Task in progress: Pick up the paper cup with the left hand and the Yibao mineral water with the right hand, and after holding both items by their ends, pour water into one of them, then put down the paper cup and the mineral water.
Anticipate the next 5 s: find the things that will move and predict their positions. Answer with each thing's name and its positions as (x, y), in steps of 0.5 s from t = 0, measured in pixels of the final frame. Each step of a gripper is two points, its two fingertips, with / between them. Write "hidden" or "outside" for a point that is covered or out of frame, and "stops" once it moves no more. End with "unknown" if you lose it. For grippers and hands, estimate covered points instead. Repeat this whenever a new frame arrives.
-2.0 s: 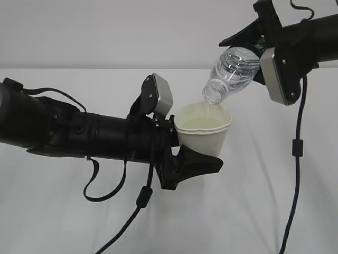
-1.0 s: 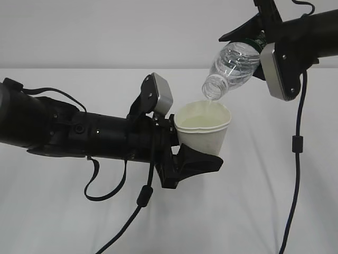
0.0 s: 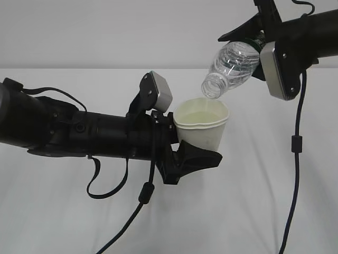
clear water bottle with green label: (243, 58) (242, 55) (241, 53) (239, 48) (238, 37) (238, 27) (238, 18) (239, 15) (241, 11) (243, 8) (246, 5)
robot's right gripper: (230, 66)/(222, 41) (229, 67)/(222, 41) (227, 67)/(223, 41) (226, 66)/(223, 40) (223, 58)/(224, 31) (222, 53)/(226, 27) (221, 45)/(228, 20) (220, 43)/(229, 21) (219, 41)/(229, 21) (219, 35)/(231, 18) (221, 33)/(233, 18)

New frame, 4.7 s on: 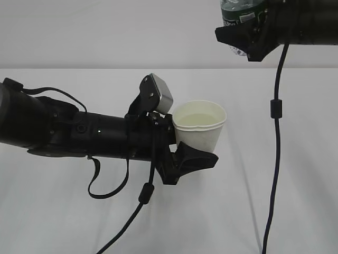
clear water bottle with green label: (244, 6) (247, 4) (250, 3) (255, 2) (262, 1) (269, 0) (272, 5) (278, 10) (288, 12) (296, 24) (301, 29)
robot's right gripper: (220, 35)/(232, 19) (222, 31)/(235, 17) (225, 30)/(239, 17) (229, 29)/(244, 17) (233, 26)/(249, 15) (245, 21)/(261, 12) (245, 30)/(262, 23) (262, 28)/(279, 22) (264, 32)/(282, 27) (273, 43)/(291, 40) (275, 42)/(293, 39)

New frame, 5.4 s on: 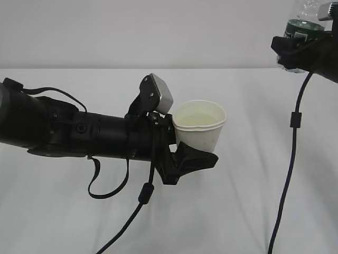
clear water bottle with green label: (304, 30) (309, 27) (318, 34) (321, 36) (321, 40) (319, 47) (314, 54) (309, 62) (299, 67) (292, 73) (284, 83)
robot's right gripper: (277, 42)/(296, 40) (280, 36)/(299, 33) (293, 47)/(314, 45) (295, 47)/(316, 45) (297, 50)/(318, 48) (293, 59)/(314, 56) (288, 70)/(308, 68) (282, 77)/(301, 75) (275, 81)/(293, 78) (270, 86)/(287, 83) (263, 95)/(280, 92)

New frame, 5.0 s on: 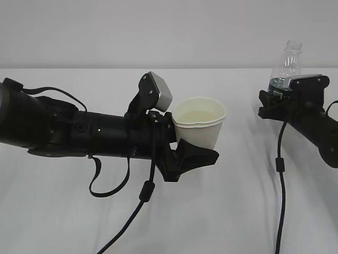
clear water bottle with green label: (284, 83) (280, 89) (280, 90) (280, 90) (279, 92) (277, 93) (276, 93) (274, 94) (273, 95) (272, 97) (270, 98)
robot's right gripper: (263, 95)/(280, 92) (260, 102)/(276, 100) (259, 103)/(275, 101) (259, 102)/(275, 100) (256, 103)/(275, 100) (252, 108)/(272, 104) (255, 104)/(276, 100) (256, 102)/(278, 97) (256, 101)/(278, 96) (258, 105)/(280, 100) (258, 108)/(280, 104)

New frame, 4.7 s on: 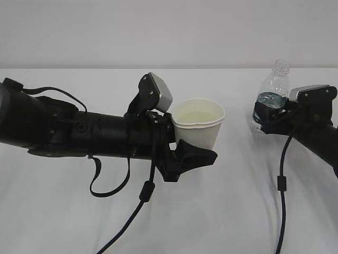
white paper cup: (198, 131) (198, 131) (198, 131) (198, 131) (197, 130) (197, 129) (196, 129) (190, 120) (183, 111) (166, 101) (143, 89)
robot's left gripper: (201, 139)/(212, 156) (201, 139)/(212, 156) (201, 139)/(212, 156) (201, 139)/(212, 156) (201, 137)/(212, 154) (200, 137)/(212, 153) (200, 137)/(211, 154) (197, 131)/(209, 147) (189, 121)/(202, 136) (165, 108)/(178, 119) (146, 100)/(159, 109)
robot's right gripper: (258, 108)/(280, 103) (256, 110)/(278, 104) (259, 103)/(282, 98) (264, 104)/(287, 99) (268, 108)/(293, 103) (274, 102)/(300, 97) (282, 84)/(310, 77) (293, 78)/(323, 70) (297, 75)/(328, 67) (297, 77)/(328, 69) (297, 78)/(328, 70)

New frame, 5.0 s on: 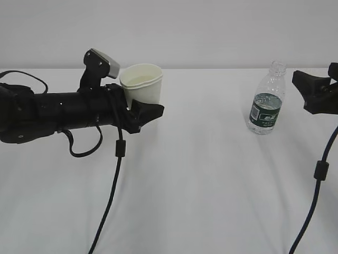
white paper cup: (143, 89) (131, 88) (119, 86) (108, 85) (99, 81) (93, 79) (90, 82) (88, 86) (85, 88) (85, 96) (84, 100)
robot's left gripper: (146, 100)/(159, 109) (132, 93)/(145, 101) (119, 93)/(133, 99) (111, 95)/(125, 100) (103, 93)/(118, 96) (93, 88)/(110, 91) (89, 89)/(106, 92) (90, 97)/(106, 99) (84, 99)/(101, 100) (84, 104)/(100, 105) (84, 109)/(100, 110)
robot's right gripper: (297, 78)/(328, 70) (297, 78)/(328, 70) (297, 78)/(328, 70) (295, 81)/(326, 72) (295, 81)/(326, 73) (294, 82)/(324, 73) (294, 82)/(324, 74) (291, 87)/(321, 78) (291, 87)/(321, 78) (291, 88)/(321, 79) (291, 90)/(320, 82)

